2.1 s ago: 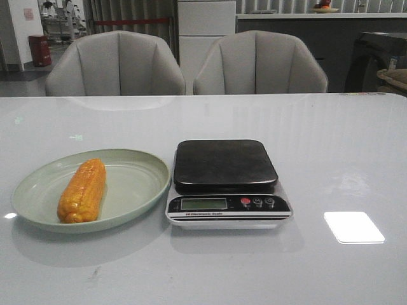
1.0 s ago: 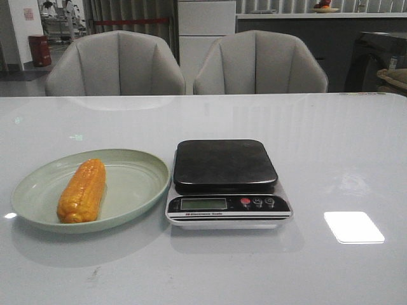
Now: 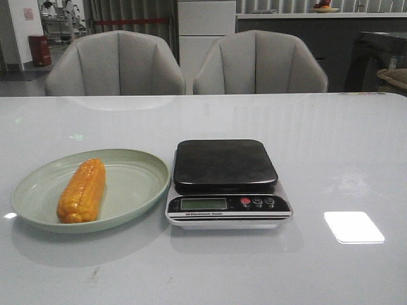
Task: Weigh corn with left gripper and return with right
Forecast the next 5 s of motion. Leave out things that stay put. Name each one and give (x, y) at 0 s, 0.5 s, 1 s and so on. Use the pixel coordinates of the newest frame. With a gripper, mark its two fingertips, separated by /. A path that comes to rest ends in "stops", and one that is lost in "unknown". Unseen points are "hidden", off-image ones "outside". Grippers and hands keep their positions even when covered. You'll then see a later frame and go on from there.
orange corn cob: (83, 191) (83, 191) (83, 191) (83, 191) (111, 155) (144, 127) (200, 151) (212, 157) stops
robot's left gripper: outside outside (26, 88)/(71, 88) (66, 163)/(107, 165) (90, 195)/(114, 196) (155, 116)/(174, 115) (210, 149)/(234, 148) (201, 142)/(242, 140) (108, 90)/(151, 85) outside outside

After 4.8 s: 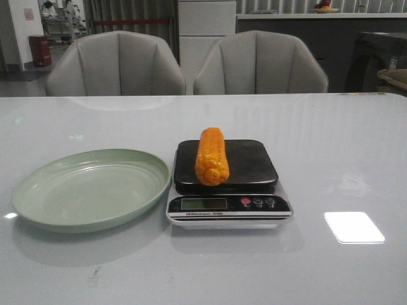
orange corn cob: (212, 157) (212, 157) (212, 157) (212, 157) (212, 157) (212, 157) (212, 157) (211, 157) (210, 157) (193, 135) (119, 155)
robot's right gripper: outside outside outside outside outside outside (266, 69)/(319, 70) (191, 96)/(239, 98) (187, 149)/(233, 151) (178, 161)/(212, 165) (79, 163)/(117, 171)

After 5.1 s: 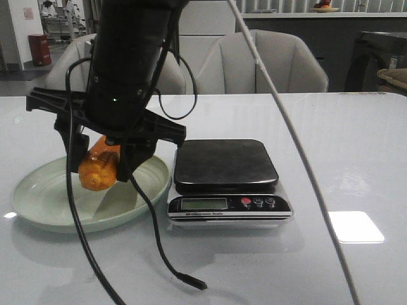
orange corn cob: (102, 163) (97, 188) (95, 188) stops
robot's right gripper: (78, 177)/(117, 186) (73, 173)/(122, 186) (194, 51)/(243, 58) (362, 9)/outside outside outside outside outside outside outside outside

